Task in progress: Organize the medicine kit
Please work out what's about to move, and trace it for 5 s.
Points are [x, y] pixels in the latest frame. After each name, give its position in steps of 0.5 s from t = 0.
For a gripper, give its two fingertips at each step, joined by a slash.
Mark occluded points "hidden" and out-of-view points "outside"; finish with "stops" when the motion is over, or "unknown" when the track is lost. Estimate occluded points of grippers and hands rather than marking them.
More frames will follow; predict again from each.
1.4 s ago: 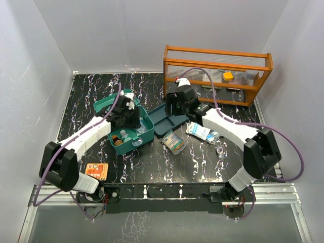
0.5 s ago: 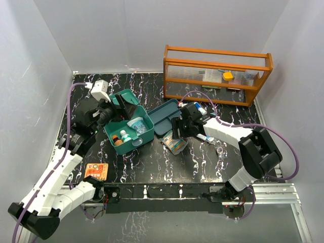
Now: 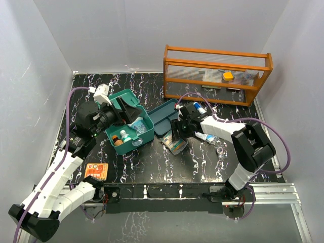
clear bag of bandages: [174, 142] [172, 136] [170, 129] [167, 123] [162, 121] [159, 122] [150, 120] [141, 121] [139, 124] [140, 126] [136, 128]
robot's left gripper: [130, 112]/[141, 110] [134, 121]/[144, 120] [138, 129]/[147, 126] [150, 128]/[156, 122] [157, 122]/[161, 117] [155, 119]/[156, 117] [149, 118]/[151, 117] [130, 120]/[132, 119] [137, 122]/[140, 121] [137, 123]/[142, 121] [129, 126]/[139, 121]
robot's right gripper: [173, 140]/[182, 138] [173, 139]/[176, 139] [176, 138]/[177, 138] [170, 122]/[171, 122] [164, 118]/[165, 119] [160, 121]/[163, 122] [165, 114]/[171, 116] [172, 114]/[179, 117] [170, 120]/[177, 122] stops

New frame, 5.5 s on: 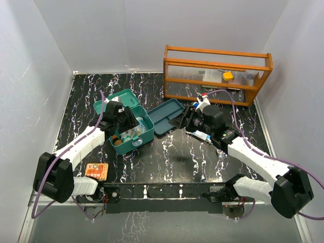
clear bag of bandages: [132, 132] [133, 132] [135, 131] [139, 129] [140, 129] [138, 129] stops
white and blue gauze packet: [198, 131] [198, 131] [198, 131] [198, 131] [198, 131] [198, 131] [199, 131] [199, 130] [195, 131] [187, 134] [185, 134]
robot's left gripper: [130, 127]/[138, 123] [130, 130]/[141, 125] [136, 128]/[141, 126] [140, 125]/[144, 123] [141, 124]/[144, 123] [137, 122]/[145, 120] [133, 114]/[143, 113] [136, 112]/[147, 113] stops
robot's right gripper: [170, 121]/[177, 123] [170, 121]/[177, 123] [171, 121]/[178, 123] [171, 121]/[179, 123] [174, 120]/[182, 122] [194, 123]/[205, 126] [195, 122]/[209, 125] [193, 122]/[207, 123] [189, 125]/[203, 128] [187, 134]/[198, 136] [186, 133]/[197, 134]

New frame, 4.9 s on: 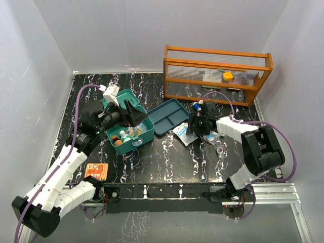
white and blue gauze packet: [185, 134] [185, 134] [181, 136] [176, 138] [174, 139] [175, 138] [174, 136] [164, 129] [156, 125] [150, 124] [143, 123]
robot's left gripper: [137, 114]/[147, 114] [137, 114]/[147, 114] [137, 114]/[147, 114] [137, 114]/[147, 114] [137, 114]/[147, 114] [137, 114]/[147, 114] [137, 114]/[148, 114] [142, 124]/[153, 120] [145, 128]/[151, 123] [147, 126]/[150, 124] [143, 126]/[144, 126]
robot's right gripper: [187, 133]/[196, 134] [185, 132]/[198, 132] [183, 134]/[188, 134] [181, 132]/[182, 133] [176, 134]/[183, 134] [176, 132]/[178, 132] [180, 128]/[181, 128] [170, 115]/[171, 115] [159, 118]/[160, 118] [155, 116]/[156, 117] [154, 114]/[161, 117]

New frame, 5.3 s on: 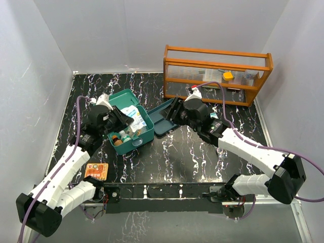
white and blue gauze packet: [133, 118] [136, 123] [138, 125] stops
clear bag of blue wipes: hidden hidden hidden hidden hidden hidden [212, 136] [212, 136] [212, 136] [212, 137] [205, 134]
robot's left gripper: [131, 120]/[133, 119] [134, 124]/[136, 122] [133, 125]/[139, 121] [129, 126]/[134, 123] [138, 124]/[141, 123] [137, 128]/[142, 126] [136, 126]/[142, 123] [135, 118]/[142, 116] [141, 118]/[148, 118] [142, 118]/[149, 118] [146, 122]/[153, 121]
robot's right gripper: [160, 112]/[168, 115] [161, 114]/[170, 117] [164, 116]/[172, 118] [165, 116]/[173, 118] [168, 121]/[177, 123] [174, 123]/[183, 126] [203, 124]/[213, 130] [215, 131]/[225, 138] [216, 136]/[222, 141] [216, 137]/[218, 139] [208, 134]/[209, 135]

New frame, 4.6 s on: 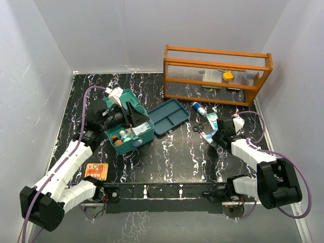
clear bag of blue wipes: [212, 137] [202, 133] [188, 132] [173, 132] [160, 131] [151, 126] [142, 121] [138, 123] stops
robot's left gripper: [142, 118]/[149, 118] [149, 125]/[156, 123] [158, 128]/[165, 123] [160, 129]/[165, 124] [162, 127]/[163, 126] [161, 126]/[162, 125] [141, 114]/[142, 113] [132, 118]/[133, 117] [136, 119]/[137, 118] [131, 122]/[137, 117] [127, 123]/[136, 117]
robot's right gripper: [216, 137]/[217, 138] [205, 133]/[206, 134] [181, 125]/[181, 125] [165, 131]/[166, 131] [164, 131]/[165, 130] [170, 124]/[175, 123] [174, 124]/[180, 124] [174, 124]/[180, 125] [175, 125]/[180, 126] [177, 123]/[183, 124] [191, 115]/[202, 116]

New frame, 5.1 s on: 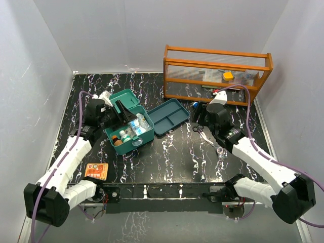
white roll with blue label: [199, 108] [199, 108] [199, 108] [198, 108] [197, 108] [194, 108] [190, 108] [173, 115] [156, 121] [152, 122] [150, 123]
robot's left gripper: [127, 122]/[136, 117] [124, 119]/[134, 116] [118, 119]/[128, 117] [119, 121]/[129, 118] [121, 121]/[130, 118] [121, 122]/[131, 118] [126, 123]/[135, 119] [138, 125]/[146, 122] [147, 124]/[153, 124] [150, 121]/[153, 121] [151, 122]/[152, 122]
robot's right gripper: [193, 112]/[205, 114] [196, 113]/[208, 112] [199, 112]/[209, 112] [198, 112]/[206, 111] [198, 112]/[205, 111] [199, 113]/[202, 112] [191, 115]/[195, 115] [166, 128]/[168, 129] [157, 130]/[158, 131] [154, 131]/[155, 131] [153, 131]/[153, 132]

